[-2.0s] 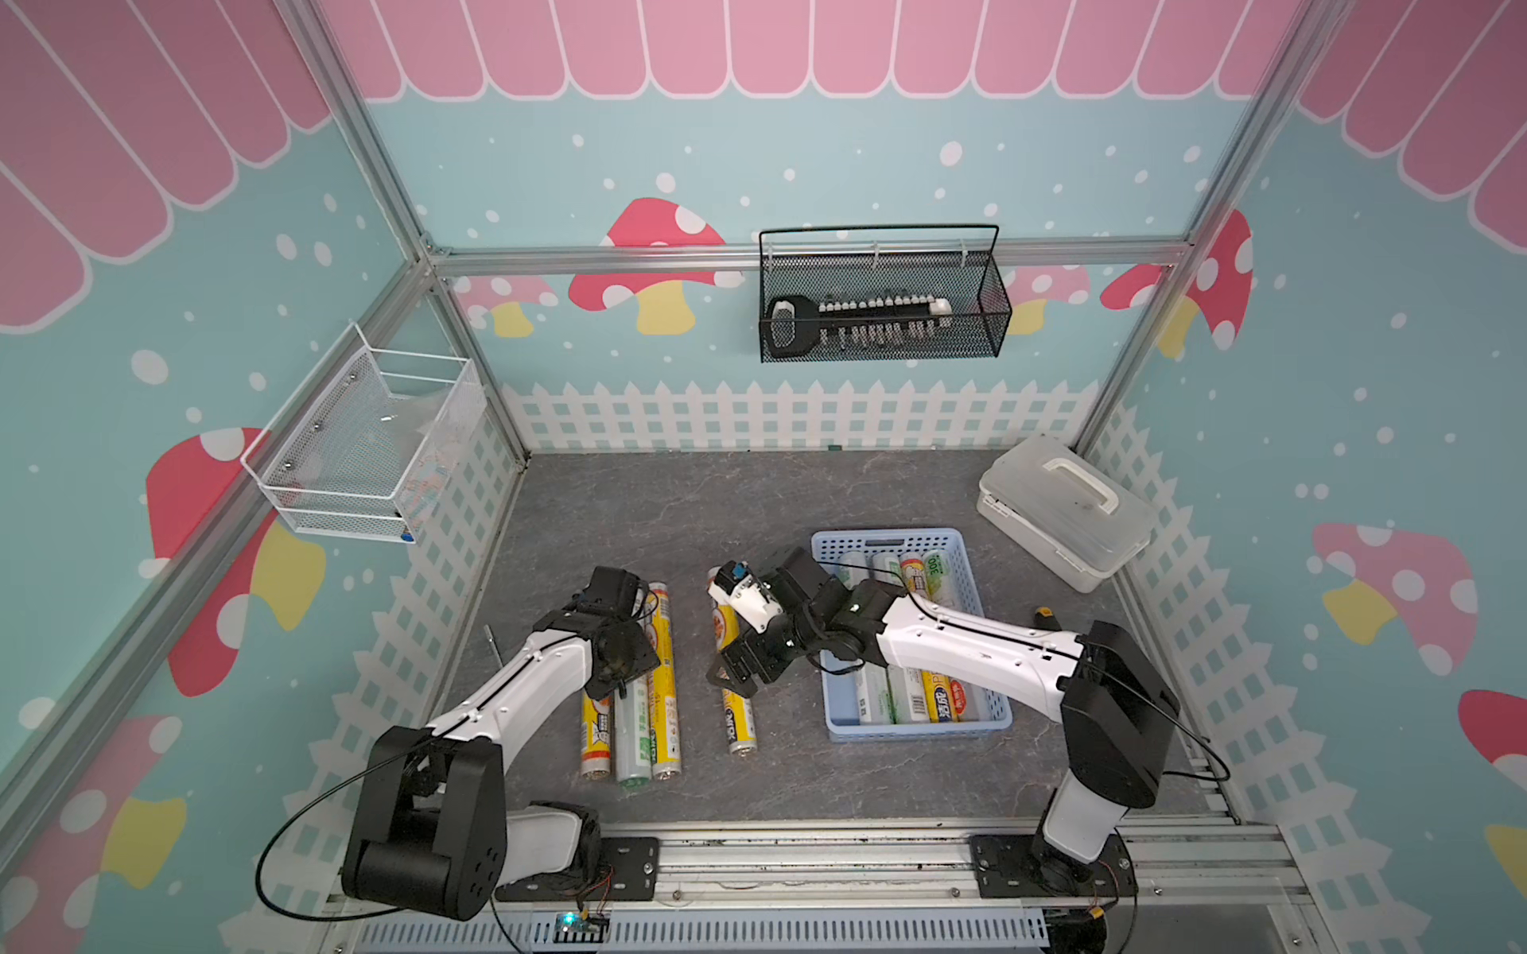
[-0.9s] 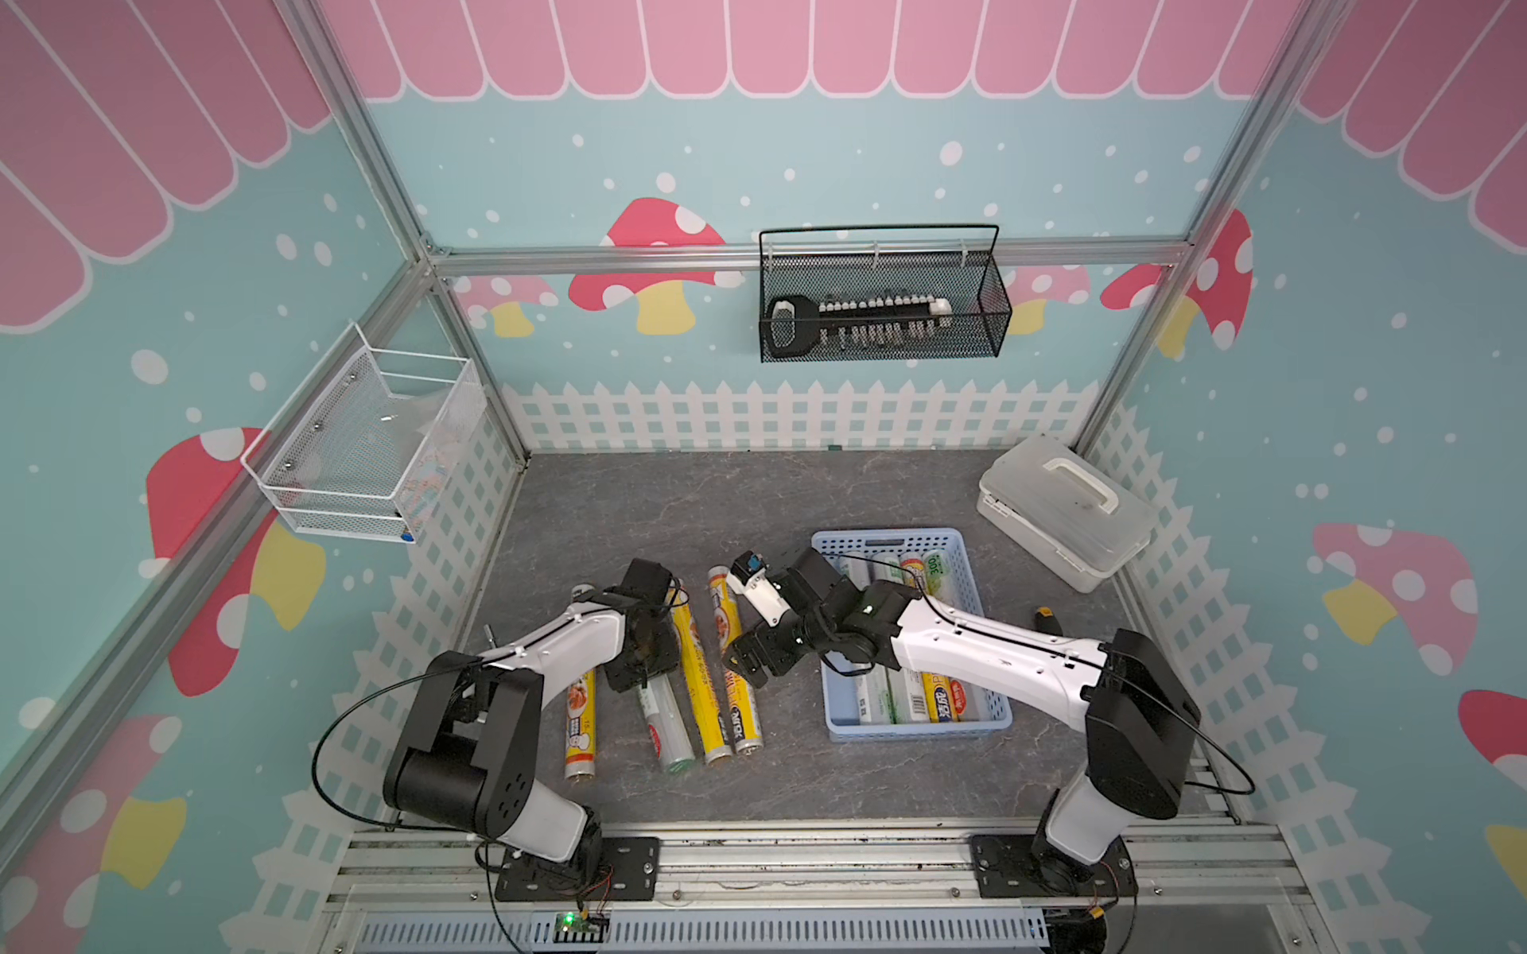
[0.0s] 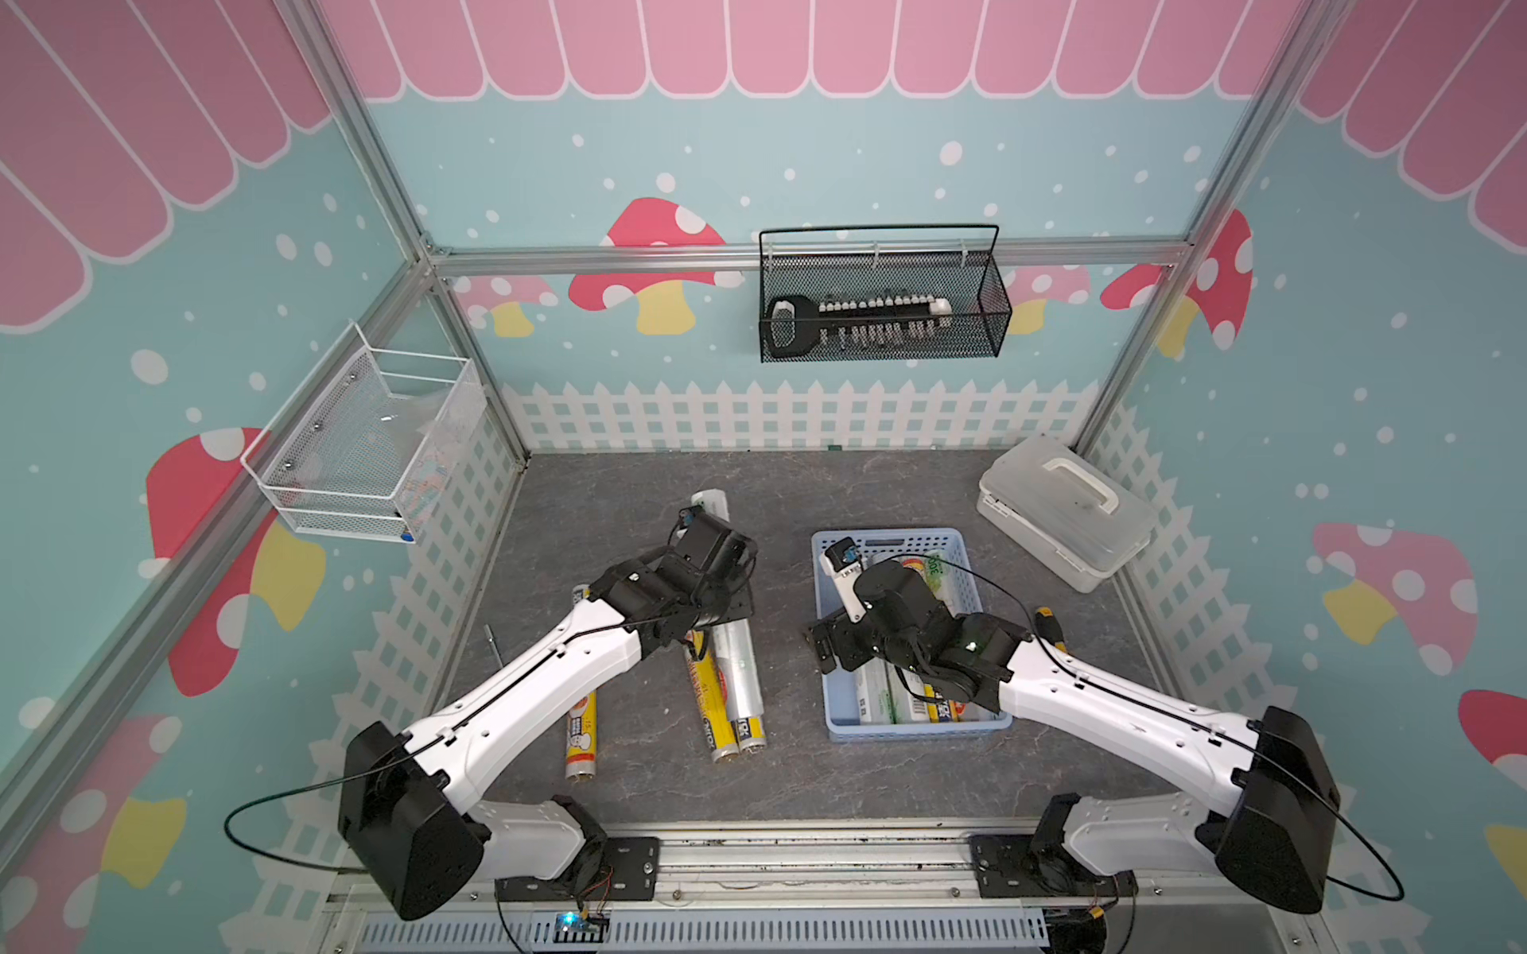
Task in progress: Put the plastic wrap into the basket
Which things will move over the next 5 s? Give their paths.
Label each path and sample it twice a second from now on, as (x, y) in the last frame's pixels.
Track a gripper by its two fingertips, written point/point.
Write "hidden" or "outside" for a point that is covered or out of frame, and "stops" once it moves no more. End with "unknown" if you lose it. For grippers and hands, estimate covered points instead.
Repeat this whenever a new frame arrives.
green and white plastic wrap roll: (728, 606) (835, 603) (845, 603) (845, 616) (845, 630) stops
robot's left gripper: (716, 598)/(747, 591) (822, 594)/(853, 591) (832, 596)/(862, 593) (828, 607)/(857, 607) (833, 622)/(861, 622) (831, 622)/(862, 622) (828, 610)/(863, 610) (789, 581)/(823, 577) (706, 622)/(736, 609) (720, 645)/(751, 633) (725, 653)/(751, 645)
robot's right gripper: (802, 628)/(858, 596) (892, 616)/(952, 607) (916, 620)/(975, 620) (912, 628)/(968, 622) (914, 631)/(970, 624) (912, 631)/(968, 624) (913, 628)/(970, 620) (899, 618)/(949, 605) (800, 632)/(843, 600) (781, 662)/(824, 629) (787, 658)/(833, 625)

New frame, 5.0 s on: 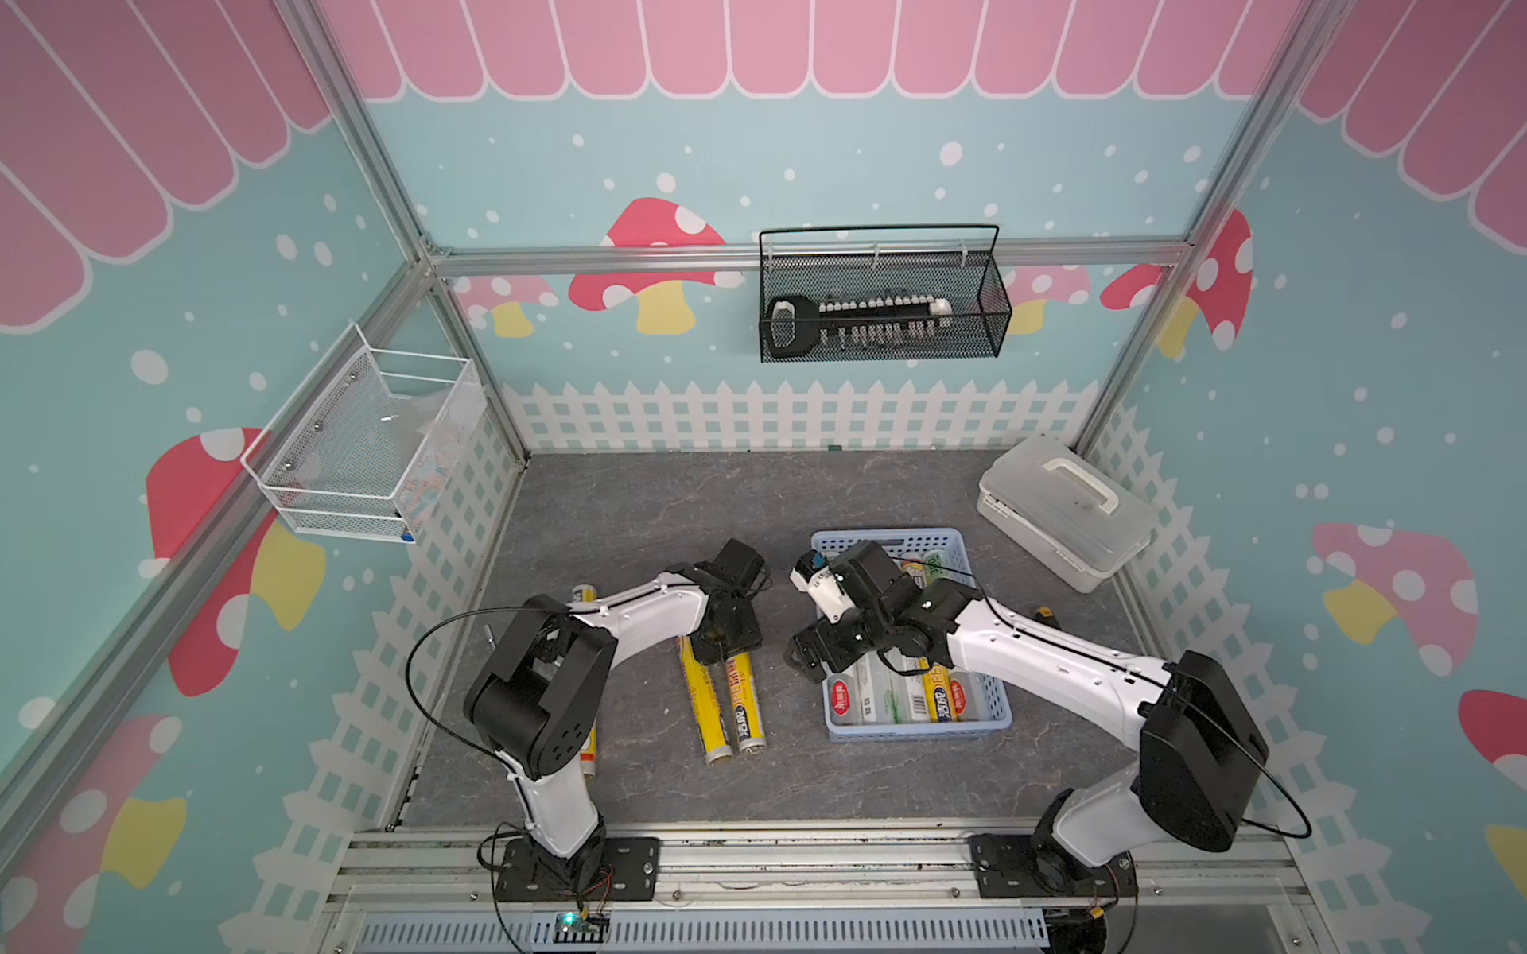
yellow plastic wrap roll: (737, 658) (794, 599) (921, 603) (922, 616) (923, 625) stops
robot's left gripper: (725, 653)/(751, 645) (786, 589)/(810, 584) (910, 590)/(934, 587) (913, 605)/(936, 601) (905, 613)/(935, 607) (894, 610)/(925, 604) (798, 572)/(834, 566) (647, 620)/(704, 594) (670, 660)/(715, 639) (690, 663)/(727, 648) (691, 664)/(721, 655)
robot's right gripper: (787, 658)/(833, 625) (865, 606)/(924, 583) (948, 602)/(1009, 604) (951, 617)/(1011, 620) (943, 627)/(1001, 628) (939, 627)/(995, 627) (892, 616)/(937, 604) (808, 629)/(854, 601) (785, 645)/(830, 614) (785, 644)/(830, 613) (804, 635)/(854, 604)

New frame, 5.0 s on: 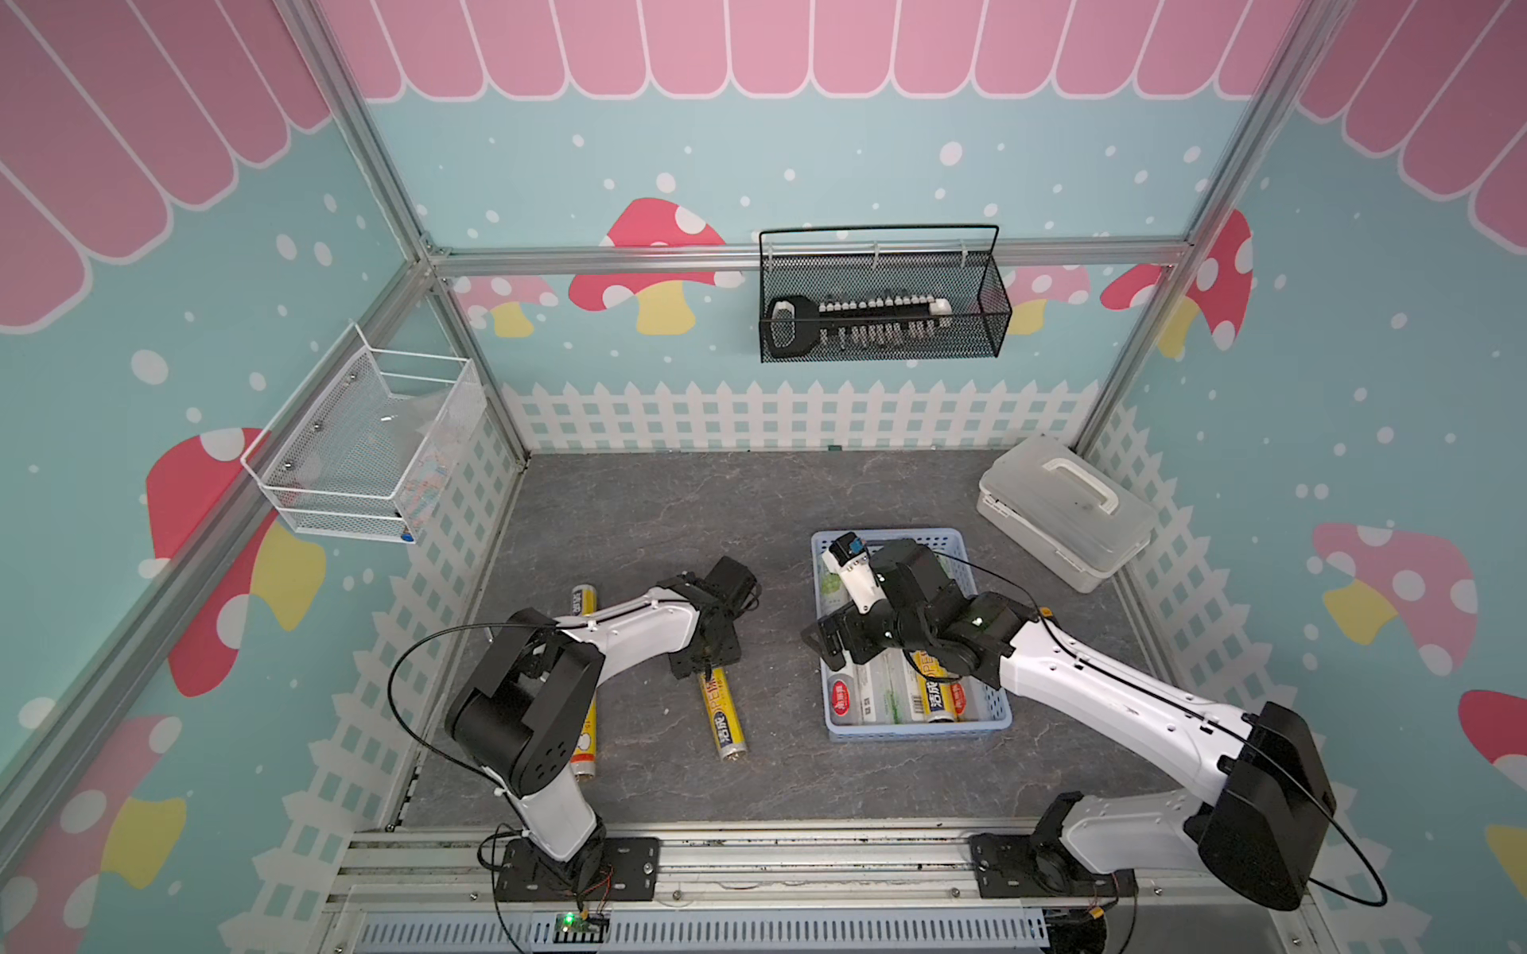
yellow plastic wrap roll: (711, 665) (721, 644) (861, 589) (881, 626) stops
robot's left gripper: (691, 664)/(721, 655) (707, 629)/(727, 622) (852, 580)/(873, 576) (877, 614)/(898, 610) (877, 617)/(897, 613) (873, 620)/(900, 613) (839, 602)/(873, 595) (649, 621)/(691, 601) (547, 670)/(588, 629) (562, 681)/(604, 646) (579, 680)/(615, 654)
robot's right gripper: (804, 635)/(854, 604) (860, 616)/(920, 589) (921, 606)/(980, 603) (918, 633)/(974, 629) (914, 642)/(969, 638) (914, 644)/(968, 639) (901, 635)/(950, 628) (798, 633)/(839, 606) (718, 669)/(756, 631) stops

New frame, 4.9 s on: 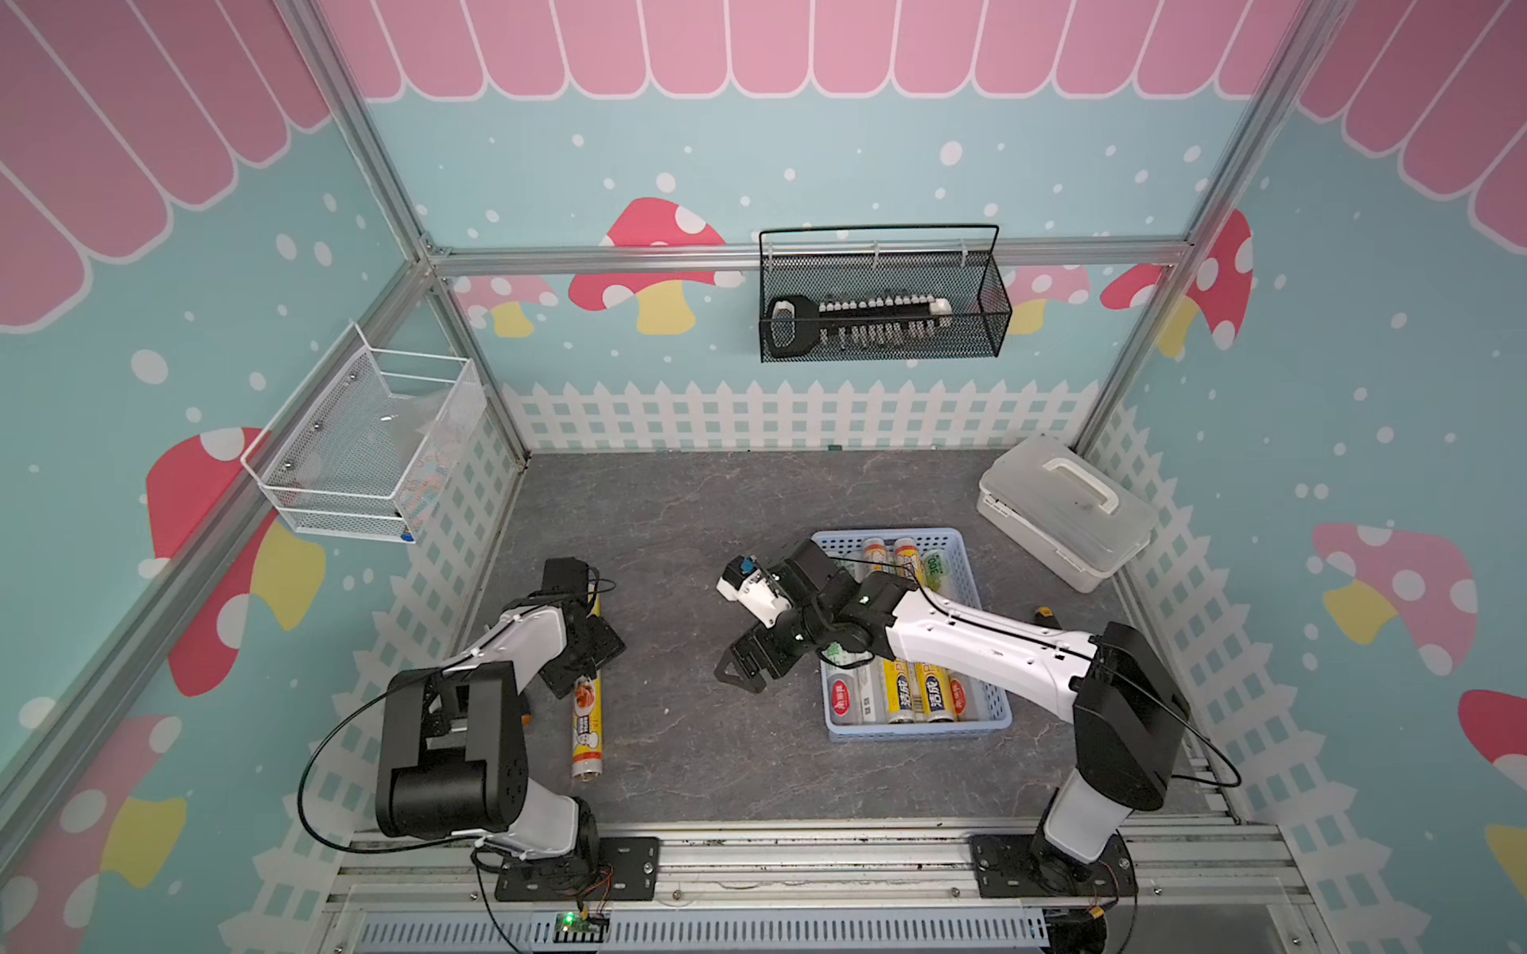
yellow and red plastic wrap roll: (587, 677) (623, 670) (684, 642) (788, 610) (848, 612) (857, 624) stops
robot's left gripper: (574, 682)/(610, 653) (611, 667)/(632, 656) (668, 622)/(689, 614) (780, 591)/(802, 586) (852, 594)/(874, 590) (849, 613)/(870, 609) (849, 617)/(870, 613) (840, 618)/(870, 612) (746, 545)/(805, 538) (564, 587)/(625, 567) (586, 575)/(645, 570)
robot's right gripper: (718, 674)/(758, 636) (723, 672)/(764, 633) (757, 652)/(805, 612) (850, 613)/(909, 594) (901, 604)/(960, 601) (908, 610)/(968, 605) (904, 619)/(963, 612) (903, 625)/(961, 616) (1024, 566)/(1097, 574) (993, 589)/(1057, 582) (980, 585)/(1043, 574)

